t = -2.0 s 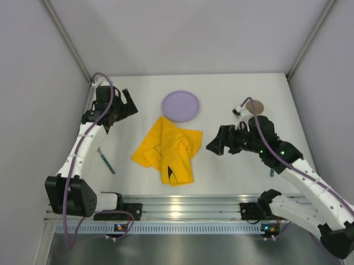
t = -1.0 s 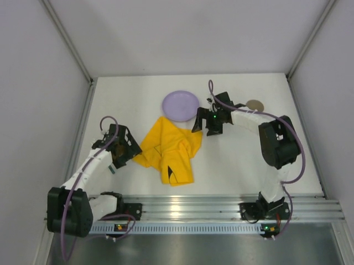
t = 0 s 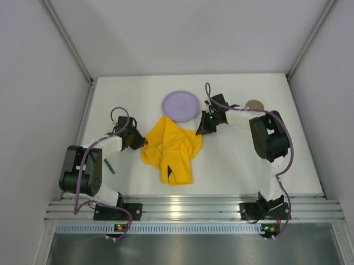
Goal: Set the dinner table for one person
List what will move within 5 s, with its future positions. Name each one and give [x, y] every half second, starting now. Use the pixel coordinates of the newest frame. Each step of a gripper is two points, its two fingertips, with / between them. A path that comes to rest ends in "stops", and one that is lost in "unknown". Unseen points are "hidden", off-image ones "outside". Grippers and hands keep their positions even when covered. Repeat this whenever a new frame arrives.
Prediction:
yellow cloth placemat: [171, 150] [181, 149] [187, 142] [198, 133] [196, 150] [189, 155] [187, 153] [185, 148] stops
purple plate: [181, 106] [181, 106] [181, 106] [181, 106] [181, 106] [181, 106] [181, 106] [181, 106] [182, 105] [182, 99] [173, 89]
robot's left gripper: [146, 143]/[146, 143] [140, 144]/[140, 144] [135, 118]/[135, 118] [125, 114]/[125, 114] [122, 111]/[122, 111] [136, 124]/[136, 124] [142, 123]/[142, 123] [137, 110]/[152, 106] [155, 101]/[167, 96] [168, 102]/[168, 102] [148, 78]/[148, 78]
robot's right gripper: [197, 134]/[197, 134] [217, 130]/[217, 130] [240, 119]/[240, 119] [276, 111]/[276, 111] [273, 110]/[273, 110] [243, 120]/[243, 120] [233, 120]/[233, 120] [224, 108]/[239, 109] [227, 112]/[243, 114] [227, 107]/[244, 109] [251, 100]/[269, 104]

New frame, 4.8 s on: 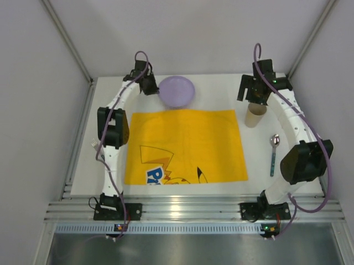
purple plate: [176, 92] [169, 86] [176, 119] [182, 153] [183, 158] stops
beige cup: [255, 114] [255, 114] [243, 108] [231, 103] [227, 112] [226, 115] stops
fork with green handle: [103, 157] [103, 157] [103, 157] [103, 157] [103, 157] [103, 157] [103, 157] [103, 157] [102, 152] [118, 136] [141, 136]
robot's left gripper: [158, 92]/[158, 92] [148, 89]/[148, 89] [150, 137]/[150, 137] [163, 150]/[163, 150] [148, 147]/[166, 143] [109, 162]/[124, 149] [94, 161]/[110, 149] [100, 163]/[108, 155] [99, 153]/[100, 152] [102, 141]/[103, 141] [144, 127]/[145, 127]
robot's right gripper: [242, 99]/[260, 103] [243, 108]/[259, 112] [246, 113]/[246, 113] [225, 102]/[225, 102] [219, 113]/[219, 113] [208, 115]/[224, 114] [212, 101]/[231, 102] [214, 105]/[233, 106] [214, 108]/[232, 108] [217, 107]/[235, 108] [229, 120]/[250, 122]

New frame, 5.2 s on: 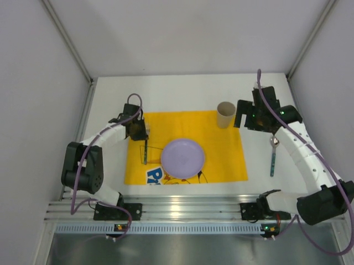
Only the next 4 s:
fork with green handle: [147, 144] [148, 150] stops
spoon with green handle: [274, 155] [274, 155] [274, 155] [269, 153] [250, 147] [232, 140] [220, 146] [218, 148] [215, 151]
robot's left gripper: [146, 138]/[147, 138] [142, 142]/[154, 140] [143, 138]/[154, 136] [142, 139]/[153, 137] [141, 141]/[152, 139] [136, 129]/[150, 126] [125, 132]/[143, 126] [116, 141]/[135, 133] [111, 139]/[130, 131]
robot's right gripper: [236, 124]/[258, 128] [255, 127]/[273, 137] [260, 142]/[275, 155] [271, 151]/[281, 159] [278, 151]/[278, 152] [243, 93]/[243, 94] [221, 146]/[221, 146] [209, 147]/[220, 146] [210, 125]/[229, 121]

